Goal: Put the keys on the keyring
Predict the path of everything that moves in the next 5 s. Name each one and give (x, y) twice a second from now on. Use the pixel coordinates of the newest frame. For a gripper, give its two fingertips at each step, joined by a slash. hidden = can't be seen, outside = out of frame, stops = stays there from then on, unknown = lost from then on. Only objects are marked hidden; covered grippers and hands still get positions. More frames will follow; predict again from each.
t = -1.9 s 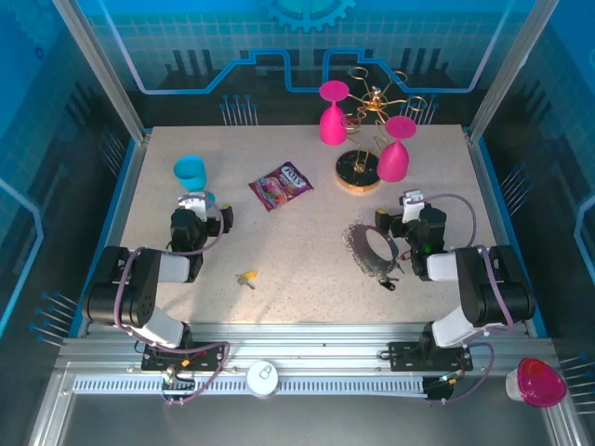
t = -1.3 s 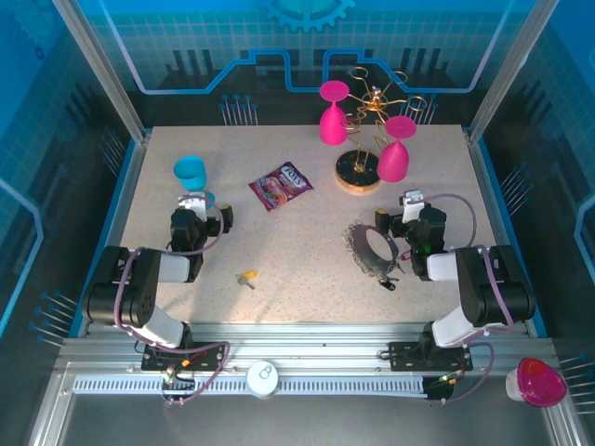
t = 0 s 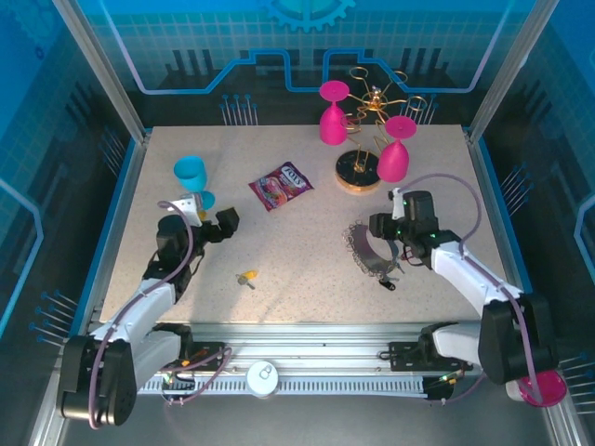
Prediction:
large metal keyring with attached keys: (374, 251) (374, 251) (374, 251) (374, 251) (374, 251) (362, 243) (347, 241) (333, 247) (323, 252) (318, 256) (316, 257)
robot's left gripper: (206, 212)/(233, 209) (240, 237)/(264, 236) (233, 241)/(258, 239) (232, 244)/(257, 242) (232, 246)/(257, 243) (233, 225)/(261, 229) (264, 199)/(282, 217) (290, 213)/(297, 233) (298, 226)/(301, 241) (302, 241)/(302, 250) (302, 249)/(302, 249)
robot's right gripper: (374, 220)/(390, 220) (356, 226)/(366, 222) (360, 225)/(367, 222) (358, 225)/(364, 221) (360, 225)/(360, 225) (350, 211)/(350, 210) (331, 227)/(331, 227) (319, 238)/(320, 237) (312, 246)/(312, 245) (308, 250)/(308, 249) (305, 249)/(305, 249)

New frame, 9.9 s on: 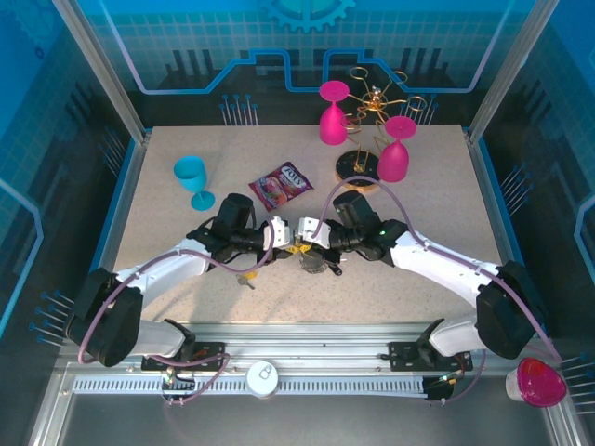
large metal keyring with attached keys: (312, 255) (307, 249) (302, 243) (296, 237) (285, 229) (280, 223) (279, 222) (277, 224) (281, 237) (288, 250) (290, 254)
key with yellow tag: (246, 279) (246, 279) (246, 279) (246, 279) hidden hidden hidden (281, 295) (307, 292) (319, 293) (320, 294)
robot's left gripper: (299, 249)/(299, 249) (297, 248)/(297, 248) (292, 240)/(292, 241) (277, 233)/(277, 233) (258, 225)/(258, 225) (258, 222)/(258, 222) (257, 222)/(258, 222) (259, 220)/(259, 220) (278, 230)/(278, 230) (285, 243)/(285, 244) (287, 250)/(287, 251)
robot's right gripper: (302, 248)/(302, 248) (311, 254)/(313, 245) (317, 255)/(320, 247) (290, 295)/(292, 288) (243, 296)/(245, 287) (233, 286)/(235, 278) (239, 277)/(239, 277) (276, 291)/(276, 290) (319, 284)/(320, 283) (328, 288)/(329, 288) (332, 280)/(338, 275)

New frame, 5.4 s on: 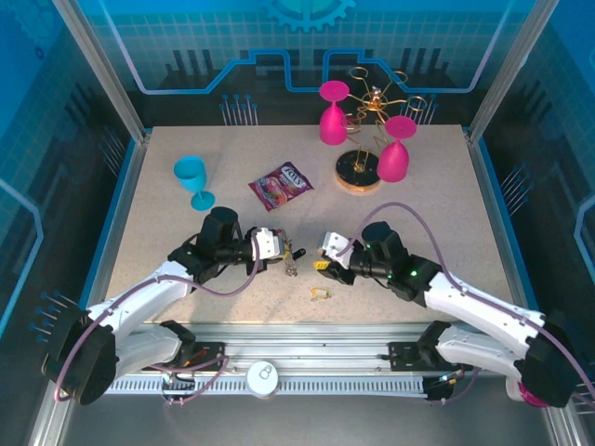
robot's right gripper: (316, 263)/(319, 253) (294, 253)/(295, 246) (292, 251)/(292, 250) (290, 250)/(290, 250) (289, 250)/(289, 250) (290, 252)/(291, 247) (291, 253)/(292, 249) (290, 251)/(290, 250) (289, 251)/(289, 251) (318, 257)/(325, 245) (342, 291)/(352, 290)

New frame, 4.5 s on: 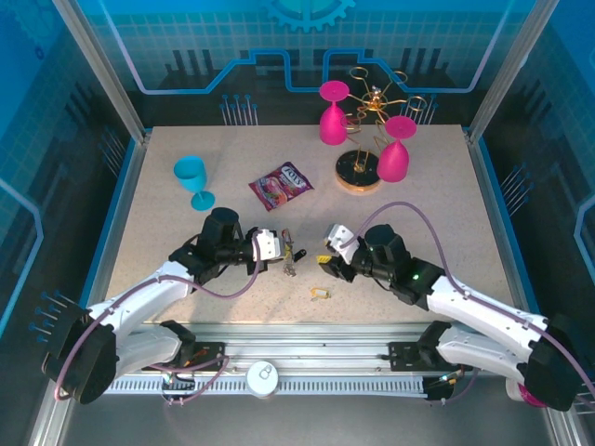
robot's right gripper: (319, 257)/(325, 245) (341, 292)/(352, 290) (328, 296)/(337, 294) (328, 295)/(332, 294) (329, 290)/(330, 289) (331, 290)/(332, 289) (332, 294)/(340, 289) (329, 296)/(334, 289) (327, 289)/(331, 284) stops

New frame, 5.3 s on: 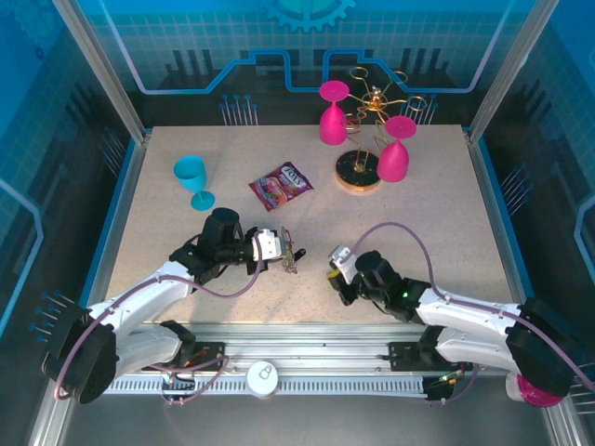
key with yellow tag: (334, 277) (346, 280) (326, 271) (315, 267) (305, 265) (296, 263) (295, 262) (296, 261) (296, 261) (293, 260) (291, 258)
robot's right gripper: (330, 276)/(331, 275) (347, 275)/(348, 275) (326, 269)/(327, 269) (306, 265)/(306, 265) (297, 260)/(297, 259) (299, 259)/(299, 258) (298, 259)/(298, 258) (299, 256)/(299, 255) stops

